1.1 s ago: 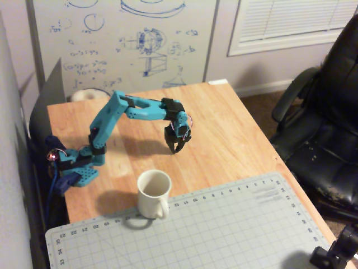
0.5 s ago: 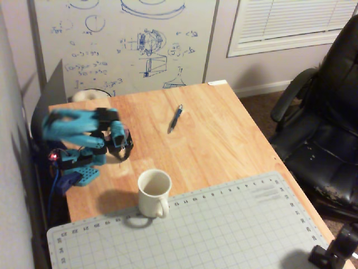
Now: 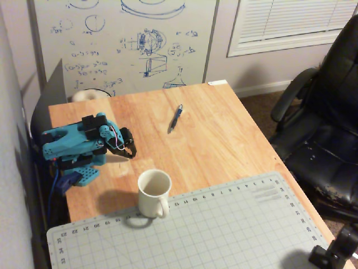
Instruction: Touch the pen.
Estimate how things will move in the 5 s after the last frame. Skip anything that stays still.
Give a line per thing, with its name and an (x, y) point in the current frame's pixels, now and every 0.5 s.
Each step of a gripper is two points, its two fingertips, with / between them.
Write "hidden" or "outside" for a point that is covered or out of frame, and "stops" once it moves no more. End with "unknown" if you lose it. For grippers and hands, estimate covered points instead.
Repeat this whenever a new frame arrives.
black robot gripper: (131, 159)/(133, 157) (131, 159)/(133, 157) (131, 159)/(133, 157) (132, 151)/(134, 150) (142, 131)/(143, 129) (158, 117)/(160, 116) (172, 114)/(173, 112) (176, 120)/(177, 119) (173, 126)/(175, 125) (172, 127)/(173, 127) (173, 121)/(175, 120)

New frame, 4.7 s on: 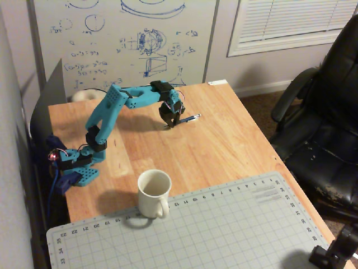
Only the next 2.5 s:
black robot gripper: (172, 127)/(173, 127) (174, 117)/(176, 116) (174, 121)/(176, 120) (174, 123)/(176, 122) stops

